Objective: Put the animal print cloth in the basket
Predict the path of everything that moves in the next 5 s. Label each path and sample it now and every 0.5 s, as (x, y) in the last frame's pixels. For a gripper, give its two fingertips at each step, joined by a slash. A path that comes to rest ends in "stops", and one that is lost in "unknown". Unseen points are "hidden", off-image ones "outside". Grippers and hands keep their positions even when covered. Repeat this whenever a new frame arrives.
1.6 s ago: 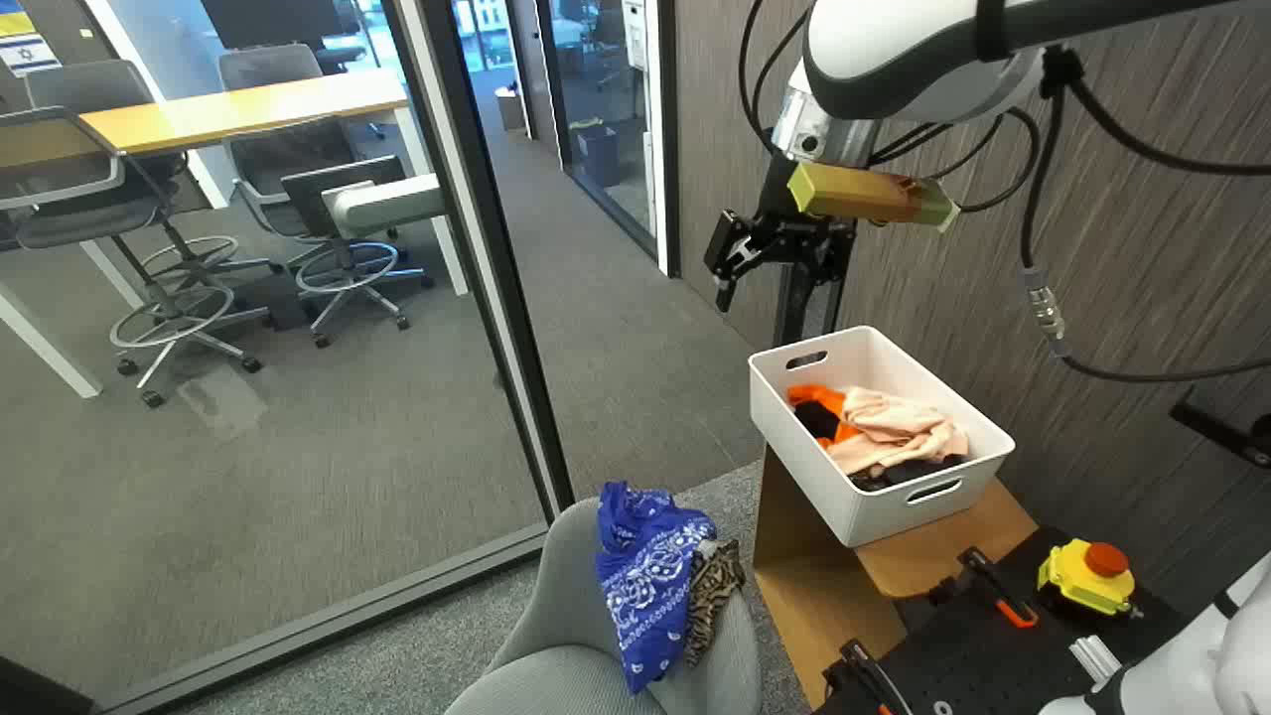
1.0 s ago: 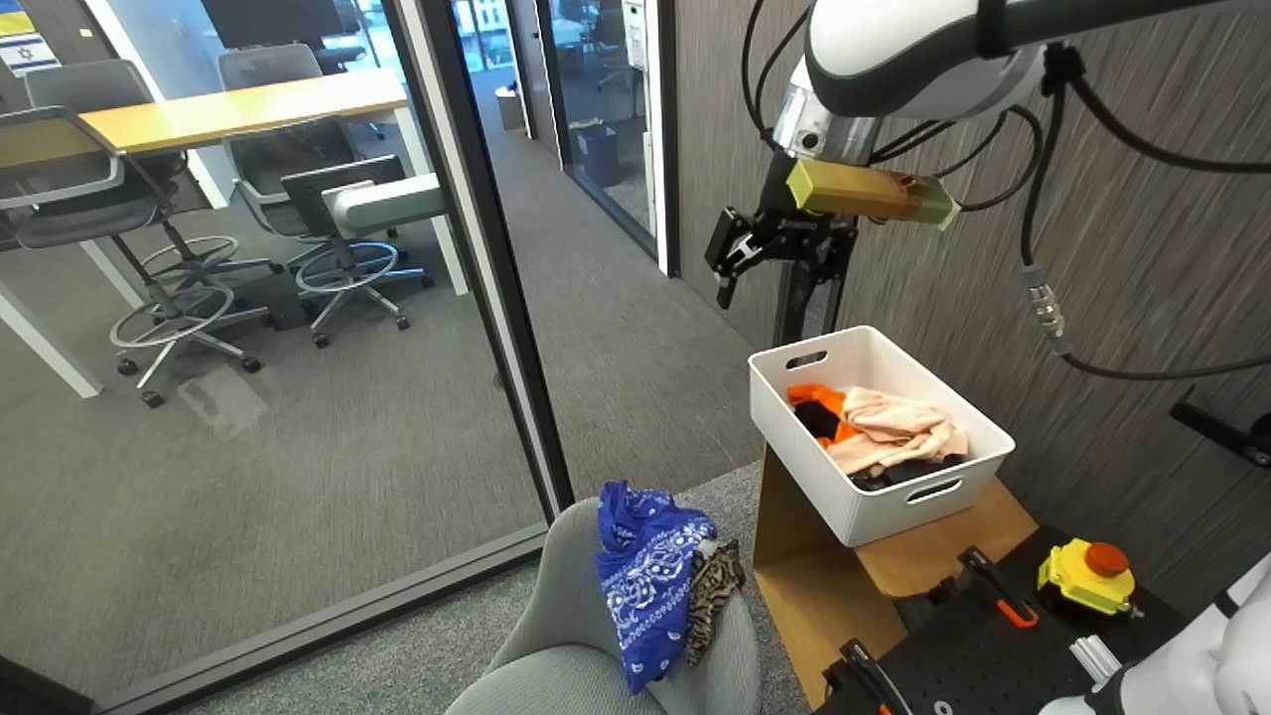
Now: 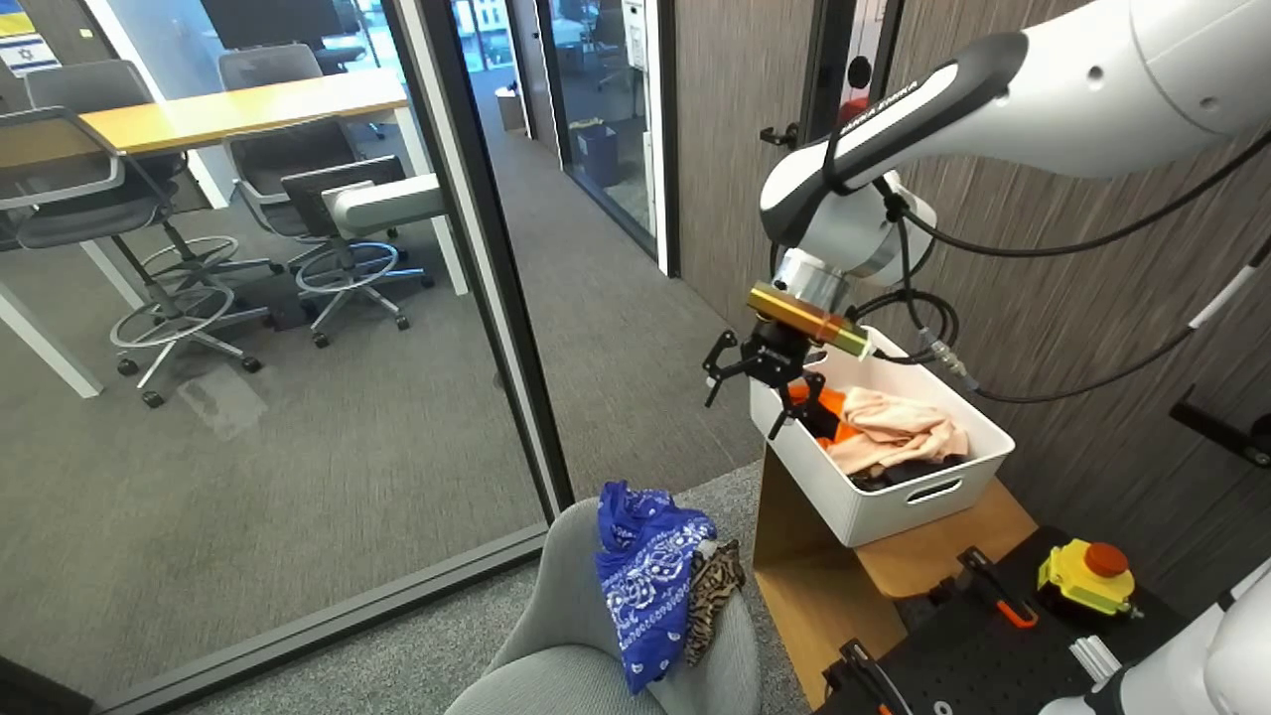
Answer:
gripper: (771, 438)/(713, 409) (744, 481)/(695, 442) (754, 527)/(702, 491) (753, 562)/(703, 525) (751, 581)/(705, 545) (767, 587)/(725, 550) (758, 586)/(720, 548) (745, 589)/(709, 551) (735, 583)/(717, 564) (729, 576)/(723, 569) (736, 551)/(729, 544)

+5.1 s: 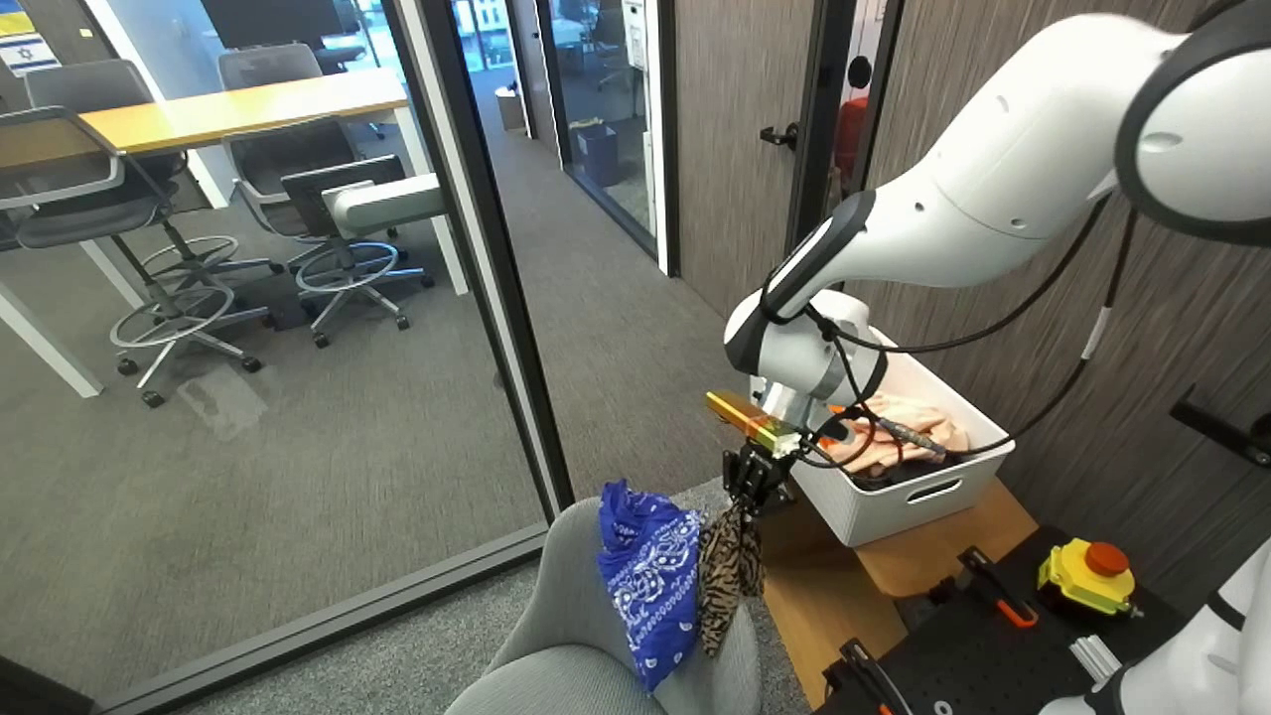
animal print cloth: (727, 570) (747, 510) (818, 419) (856, 396) (869, 422) (872, 440) (862, 451) (854, 462) stops
gripper: (739, 535)/(732, 529) (761, 467)/(753, 462) (836, 356)/(827, 352) (890, 325)/(881, 321) (922, 356)/(914, 352) (896, 410)/(888, 406) (875, 446)/(868, 442) (873, 454)/(854, 445) (878, 437)/(836, 417) (879, 397)/(817, 386) (919, 352)/(834, 359)

